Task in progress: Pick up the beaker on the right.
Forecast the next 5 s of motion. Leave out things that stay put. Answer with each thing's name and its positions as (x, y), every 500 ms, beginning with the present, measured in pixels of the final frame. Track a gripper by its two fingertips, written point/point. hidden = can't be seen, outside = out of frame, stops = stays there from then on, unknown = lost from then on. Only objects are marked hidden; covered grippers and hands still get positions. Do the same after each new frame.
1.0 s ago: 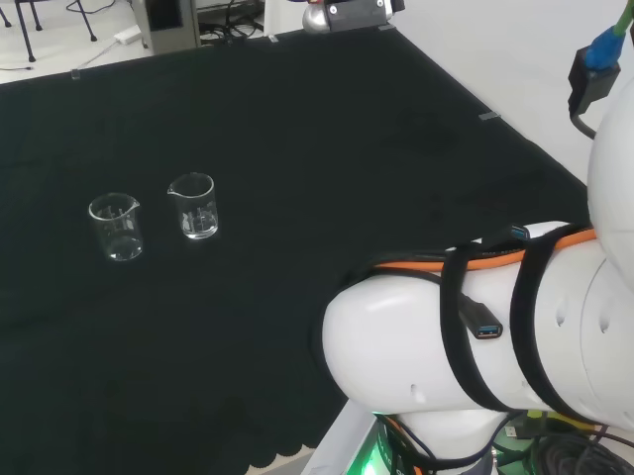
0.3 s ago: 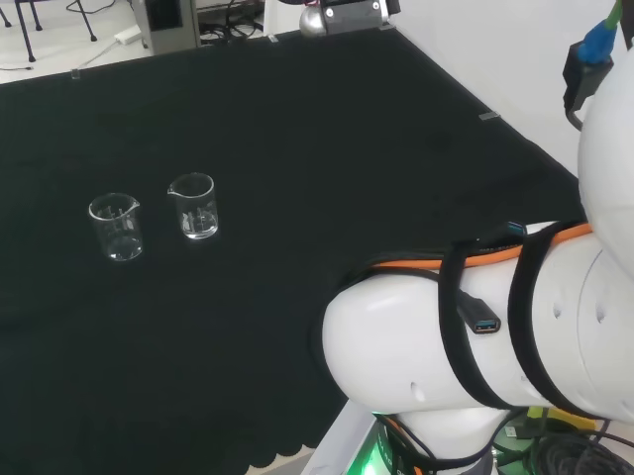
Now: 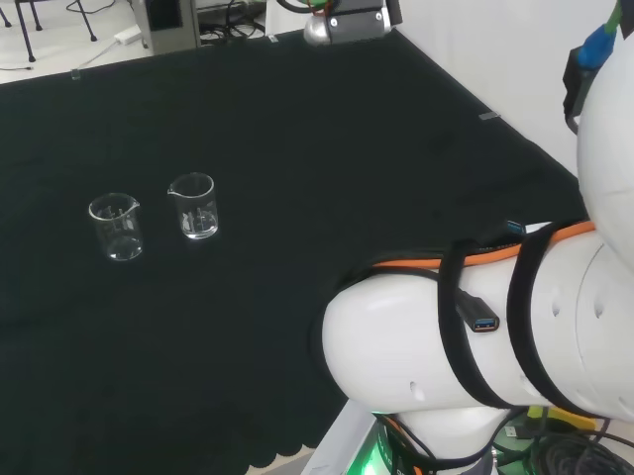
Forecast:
white robot gripper: outside outside (245, 47)/(251, 0) (245, 85)/(251, 27) (237, 107)/(240, 51) (230, 123)/(231, 67) (225, 143)/(223, 88) (221, 161)/(218, 108) (216, 173)/(212, 121) (211, 185)/(206, 135) (205, 196)/(196, 146)

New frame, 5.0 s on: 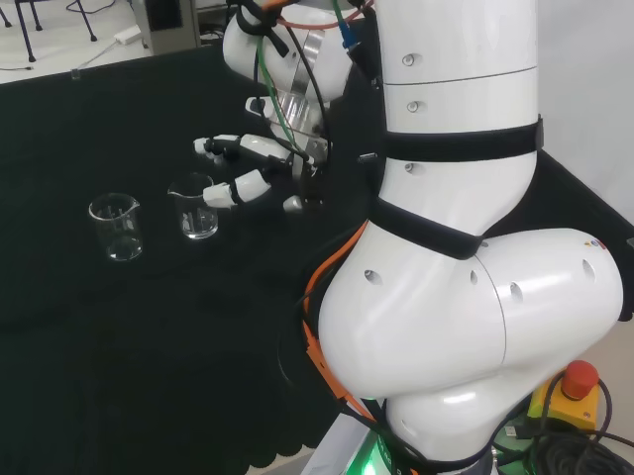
white robot gripper: (205, 196)/(196, 146) (201, 208)/(191, 158) (197, 209)/(187, 159) (196, 208)/(187, 159) (196, 209)/(187, 161) (192, 210)/(181, 166) (188, 212)/(176, 170) (185, 213)/(171, 175) (182, 214)/(168, 176) (179, 215)/(165, 178) (178, 212)/(170, 183)

